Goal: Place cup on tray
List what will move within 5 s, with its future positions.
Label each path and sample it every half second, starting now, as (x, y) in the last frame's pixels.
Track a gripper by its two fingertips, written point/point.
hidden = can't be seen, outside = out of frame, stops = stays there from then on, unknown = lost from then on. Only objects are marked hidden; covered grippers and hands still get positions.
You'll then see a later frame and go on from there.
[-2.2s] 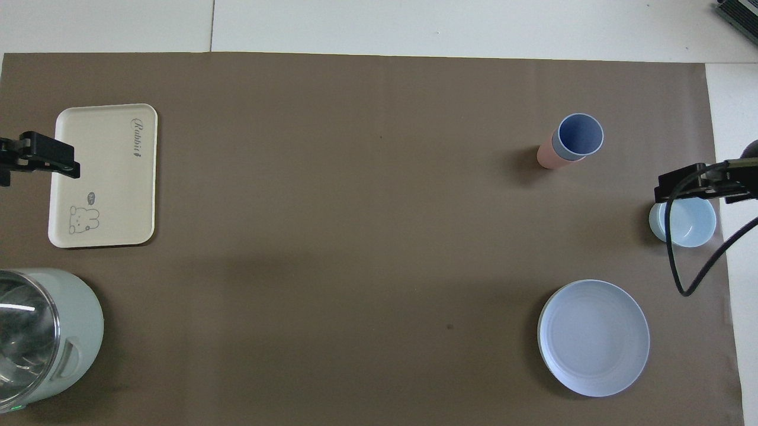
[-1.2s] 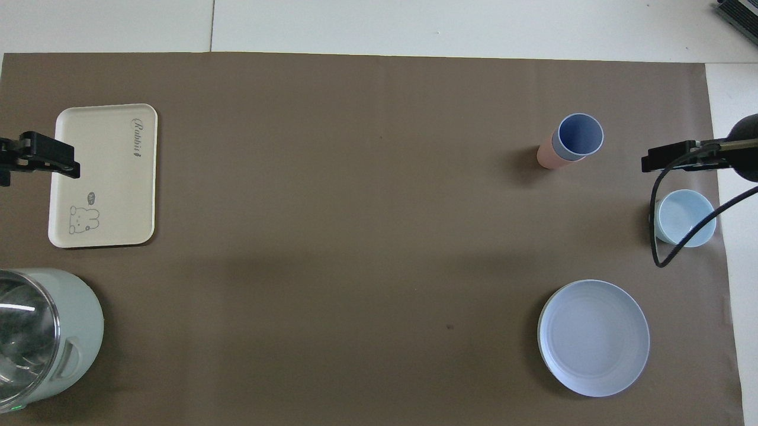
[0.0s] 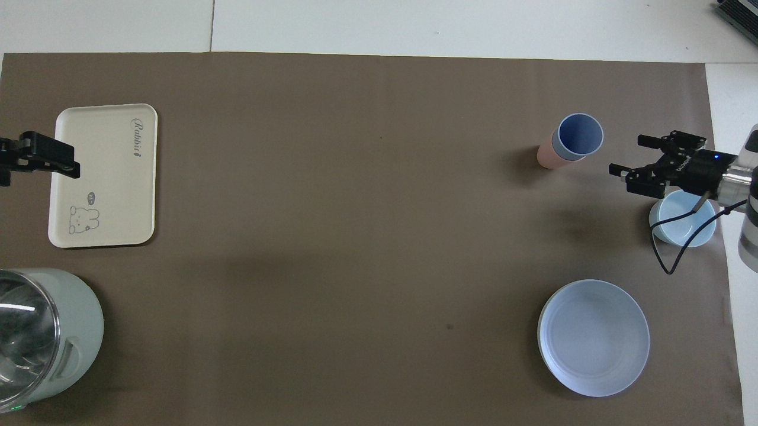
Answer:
blue ribbed cup: (572, 140) (572, 140) (572, 140) (572, 140) (572, 140) (572, 140) (572, 140) (572, 140) (571, 135) (570, 127) (559, 124)
pink cup: (565, 144) (565, 144) (565, 144) (565, 144) (565, 144) (565, 144) (565, 144) (565, 144) (564, 140) (565, 133) (558, 131)
robot's left gripper: (71, 170)/(5, 178) (71, 170)/(5, 178) (71, 170)/(5, 178) (71, 170)/(5, 178) (71, 170)/(5, 178) (71, 170)/(5, 178) (72, 170)/(5, 178) (72, 170)/(6, 178) (73, 171)/(6, 178) (106, 180)/(46, 187) (232, 148)/(187, 171)
robot's right gripper: (638, 140)/(611, 167) (608, 141)/(583, 169) (595, 142)/(571, 169) (583, 138)/(559, 166) (579, 137)/(554, 165) (579, 136)/(553, 163) (579, 135)/(553, 162) (574, 134)/(548, 160) (569, 133)/(546, 157) (567, 119)/(542, 146) (574, 118)/(547, 149)

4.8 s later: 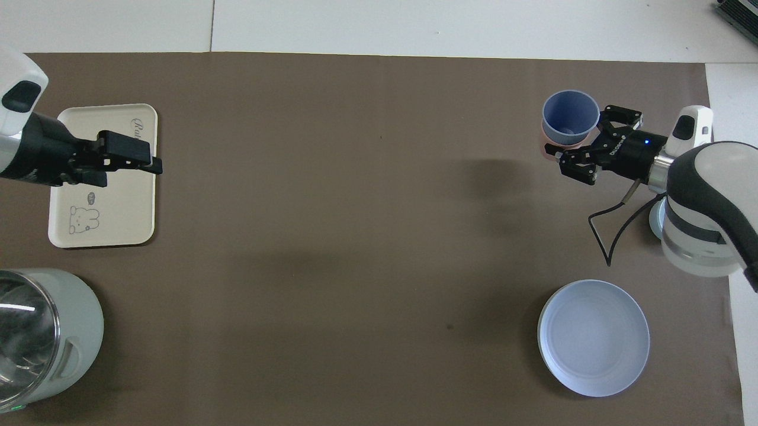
blue ribbed cup: (568, 123) (547, 126) (503, 146) (499, 152) (498, 153) (500, 150) (468, 124) (394, 81) (233, 68) (120, 106) (89, 140)
pink cup: (565, 130) (547, 132) (517, 152) (517, 157) (517, 158) (518, 156) (517, 156) (515, 156) (530, 129) (555, 108) (571, 108)
robot's left gripper: (160, 164)/(109, 178) (338, 137)/(297, 168) (445, 145)/(413, 171) (463, 149)/(440, 169) (477, 144)/(460, 161) (475, 154)/(472, 157) (457, 135)/(454, 138) (359, 84)/(356, 88) (196, 61)/(194, 64) (69, 98)/(66, 99) (57, 134)/(54, 135)
robot's right gripper: (574, 116)/(548, 146) (552, 126)/(526, 161) (523, 140)/(499, 179) (523, 141)/(501, 183) (519, 141)/(500, 184) (526, 137)/(506, 180) (526, 133)/(505, 177) (523, 136)/(502, 179) (542, 111)/(512, 148) (574, 94)/(544, 119) (580, 96)/(553, 116)

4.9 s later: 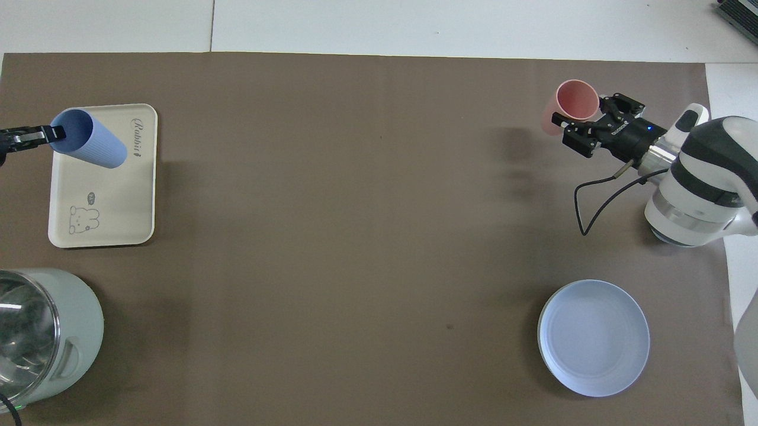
blue ribbed cup: (89, 138) (92, 150) stops
pink cup: (571, 106) (570, 119) (566, 129) stops
robot's left gripper: (57, 130)/(54, 131) (65, 144)/(62, 145) (64, 139)/(40, 144) (88, 127)/(48, 132) (104, 138)/(59, 142) (130, 163)/(72, 158) (99, 159)/(34, 156) (116, 168)/(53, 170) (106, 180)/(41, 182) stops
robot's right gripper: (582, 95)/(554, 115) (580, 108)/(556, 129) (577, 118)/(552, 139) (586, 114)/(556, 139) (603, 107)/(569, 132) (604, 107)/(568, 133) (621, 109)/(584, 143) (640, 122)/(601, 159) (622, 151)/(575, 176) (676, 179)/(620, 190) (728, 193)/(661, 197)

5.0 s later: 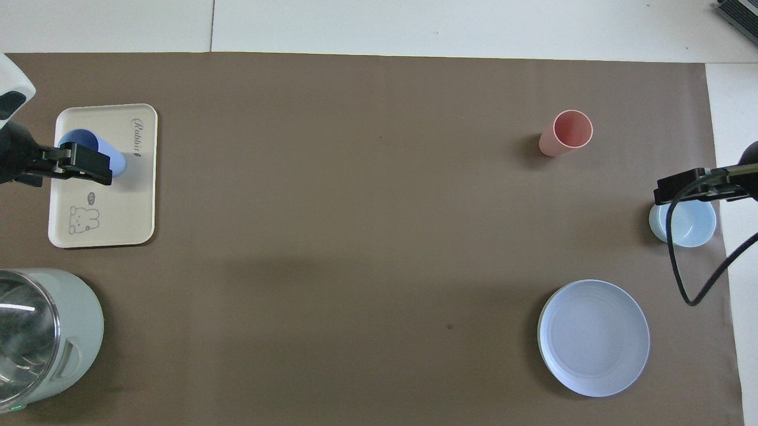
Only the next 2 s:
robot's left gripper: (104, 177)/(38, 179) (97, 177)/(31, 179) (93, 177)/(27, 179) (79, 178)/(12, 182) (85, 177)/(18, 180)
robot's right gripper: (728, 193)/(661, 197) (733, 195)/(668, 196) (744, 199)/(680, 196) (732, 198)/(667, 197) (720, 198)/(656, 197)

